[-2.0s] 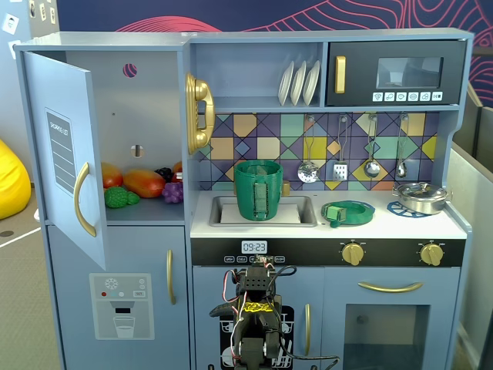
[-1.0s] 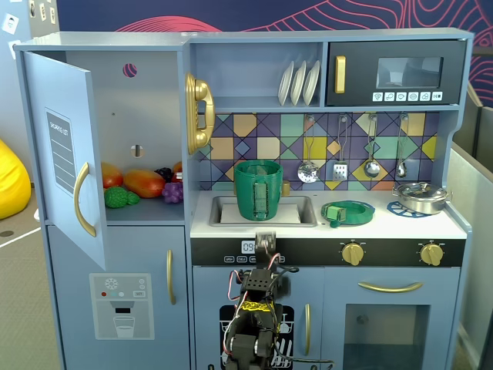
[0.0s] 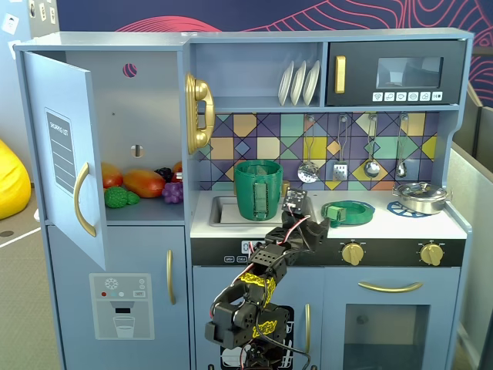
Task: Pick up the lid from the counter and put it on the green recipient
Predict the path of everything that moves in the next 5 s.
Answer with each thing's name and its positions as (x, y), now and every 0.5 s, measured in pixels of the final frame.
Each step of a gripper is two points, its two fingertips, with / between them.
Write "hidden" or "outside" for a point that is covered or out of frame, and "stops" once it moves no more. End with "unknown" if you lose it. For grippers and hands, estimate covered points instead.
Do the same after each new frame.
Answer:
green lid: (348, 213) (348, 213) (348, 213) (348, 213) (348, 213) (347, 213) (346, 214) (345, 214) (332, 186) (300, 153) (271, 150)
black robot gripper: (310, 217)/(328, 219) (320, 215)/(339, 217) (327, 212)/(347, 215) (330, 210)/(350, 214) (332, 210)/(347, 213) (331, 211)/(345, 213) (330, 211)/(344, 214) (330, 211)/(343, 214) (319, 184)/(332, 187) (291, 153)/(305, 155) (264, 152)/(279, 152)

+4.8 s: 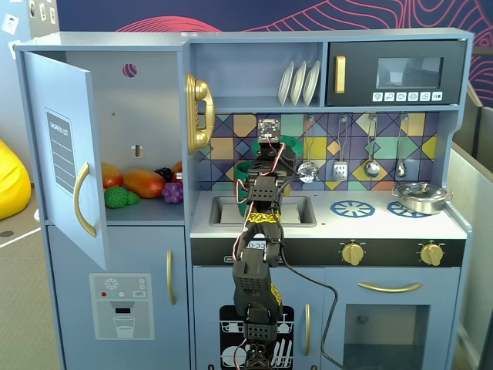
green lid: (277, 148) (262, 152) (260, 156) (259, 161) (258, 166) stops
black robot gripper: (270, 150)/(284, 151) (257, 153)/(271, 154) (255, 157)/(270, 157) (253, 161)/(268, 160) (253, 166)/(268, 165) (250, 166)/(270, 166) (232, 170)/(271, 166) (229, 211)/(272, 205) (243, 259)/(270, 257) (252, 295)/(269, 295) (253, 306)/(268, 306)

